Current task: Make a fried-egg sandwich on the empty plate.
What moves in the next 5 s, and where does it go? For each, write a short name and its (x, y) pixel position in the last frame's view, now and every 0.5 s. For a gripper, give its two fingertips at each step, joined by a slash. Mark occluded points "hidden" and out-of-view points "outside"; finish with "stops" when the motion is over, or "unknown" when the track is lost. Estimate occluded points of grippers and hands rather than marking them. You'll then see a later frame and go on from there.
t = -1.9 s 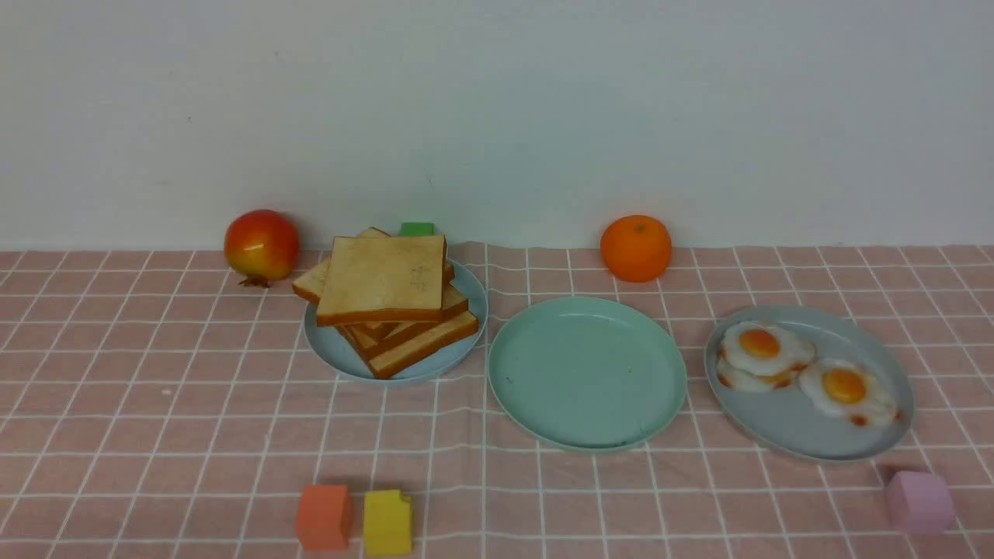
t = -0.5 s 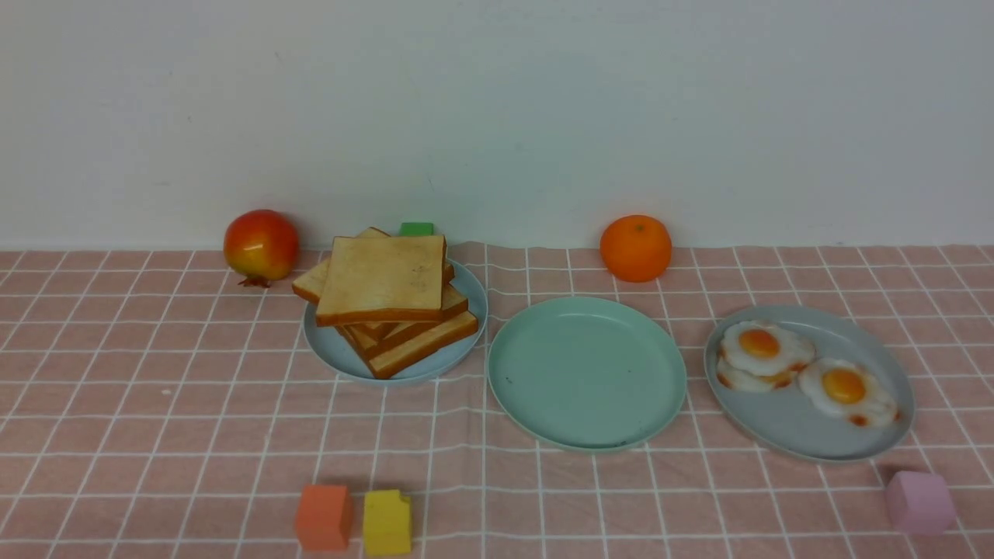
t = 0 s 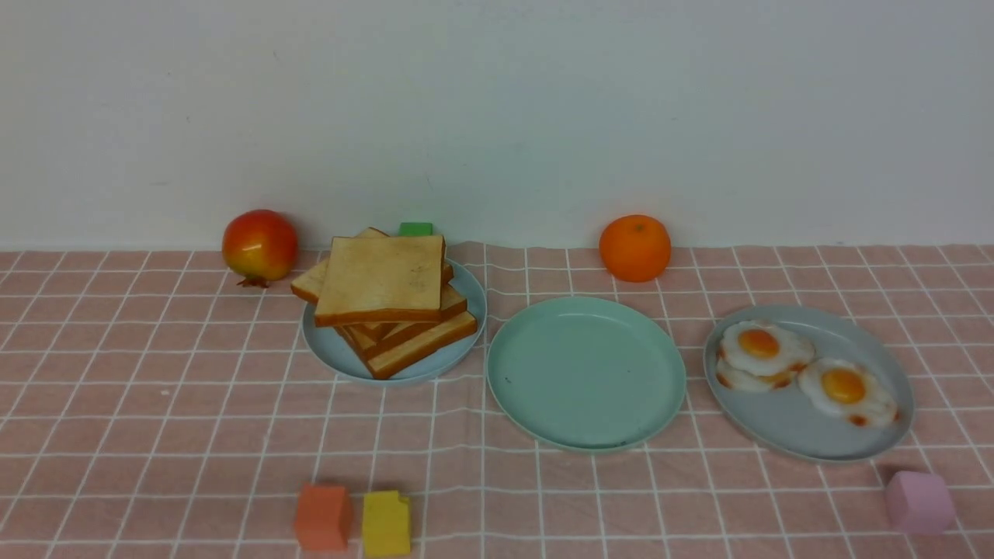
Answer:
toast slice: (382, 279) (382, 279) (382, 279) (382, 279) (383, 279) (385, 278) (389, 254) (545, 256) (589, 337) (593, 367) (587, 376)
robot's left gripper: outside outside (115, 374)/(144, 349) (276, 316)/(318, 279) (319, 328)/(359, 291) (341, 318)/(355, 303) (340, 288)/(351, 279) (478, 233)/(488, 224) (549, 360)/(560, 354) (519, 363)/(577, 339) (348, 277)/(388, 282)

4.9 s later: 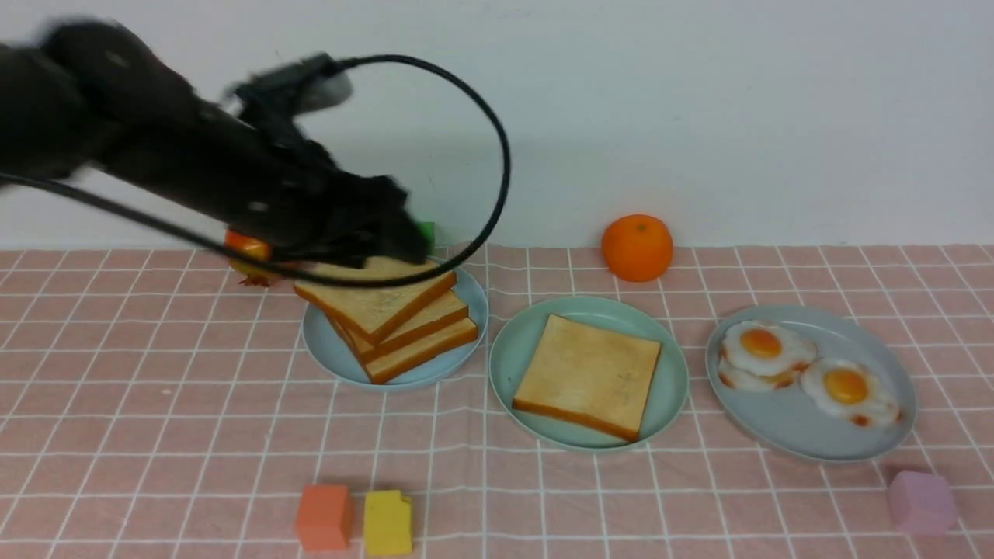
robot's left gripper: (372, 258)/(427, 255) (350, 288)/(352, 288) (281, 353)/(283, 354) (284, 422)/(285, 423) (295, 417)/(296, 418) (296, 422)/(298, 423) stops
robot's right gripper: outside outside (930, 326)/(968, 323) (817, 319)/(862, 334) (828, 359)/(874, 347) (812, 400)/(867, 364) (812, 404)/(862, 378) (813, 406)/(856, 383) (814, 395)/(825, 390) (842, 377)/(857, 372) (856, 376)/(886, 371)

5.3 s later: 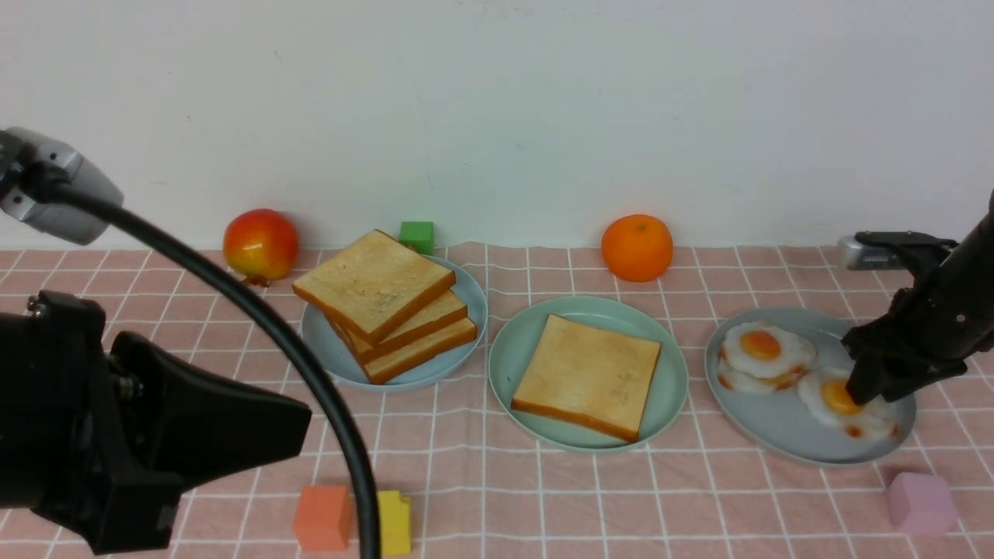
fried egg: (846, 402) (828, 407) (829, 407) (828, 407) (815, 406) stops
robot's right gripper: (850, 399)/(879, 396) (826, 400)/(853, 399) (850, 404)/(883, 402) (840, 413)/(873, 413) (844, 406)/(844, 406) (852, 367)/(852, 367) (810, 381)/(827, 357) (793, 388)/(797, 383) (817, 364)/(818, 364) (804, 324)/(832, 345) (792, 343)/(812, 361)

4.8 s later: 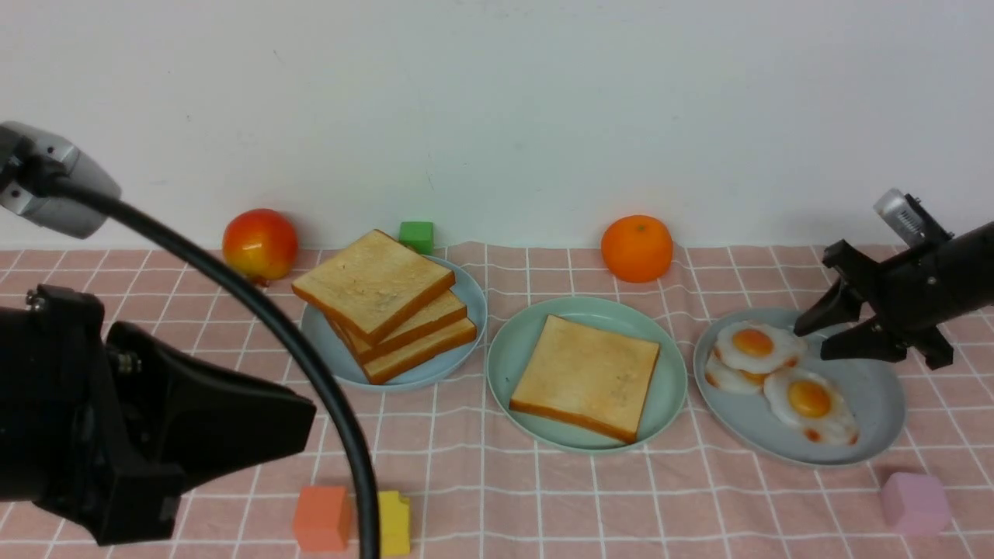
fried egg: (760, 346) (747, 340) (735, 342) (690, 333) (645, 324) (584, 331) (595, 380) stops
robot's left gripper: (288, 411)/(306, 426) (288, 413)/(307, 428) (287, 414)/(307, 430) (287, 419)/(308, 436) (285, 404)/(308, 421) (302, 379)/(329, 390) (289, 316)/(319, 314) (227, 268)/(282, 248) (228, 306)/(270, 287) (279, 287)/(310, 266) (289, 287)/(319, 266)
robot's right gripper: (794, 329)/(820, 351) (775, 333)/(790, 351) (767, 335)/(778, 347) (776, 333)/(781, 338) (792, 304)/(796, 308) (625, 311)/(630, 315) (617, 339)/(647, 352) (676, 212)/(720, 198) (624, 421)/(653, 376) (619, 493)/(642, 441) (609, 493)/(633, 442)

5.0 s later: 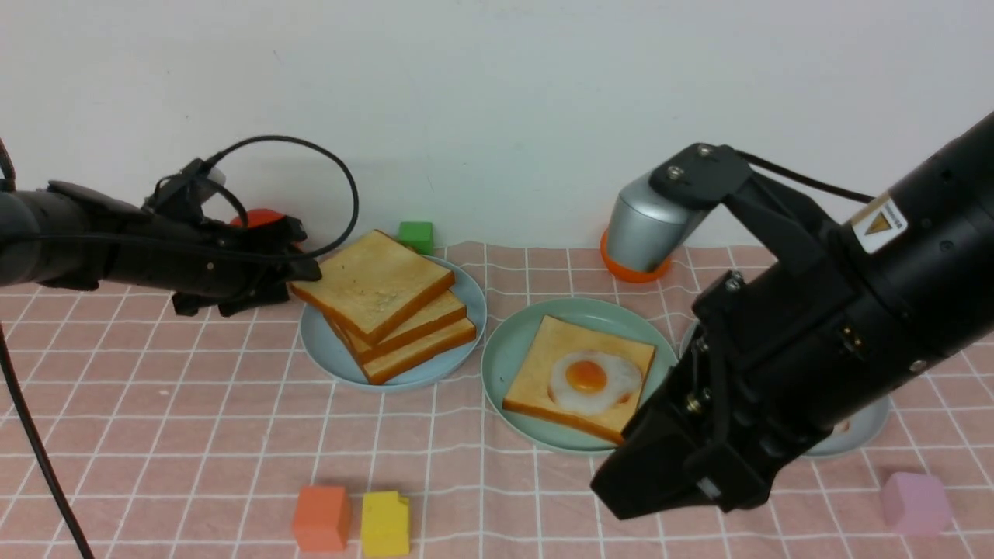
toast slice: (374, 286) (376, 286) (384, 287) (470, 312) (556, 337) (582, 352) (589, 364) stops
robot's left gripper: (289, 287)/(319, 266) (306, 289)/(321, 278) (313, 274)/(323, 267) (395, 197)/(405, 189) (512, 304)/(523, 296) (509, 348)/(535, 328) (471, 295)/(518, 271) (384, 262)/(404, 261) outside outside outside
robot's right gripper: (609, 493)/(633, 442) (610, 493)/(633, 443) (624, 490)/(646, 437) (807, 392)/(849, 342) (883, 405)/(934, 360) (951, 422)/outside outside outside outside outside outside

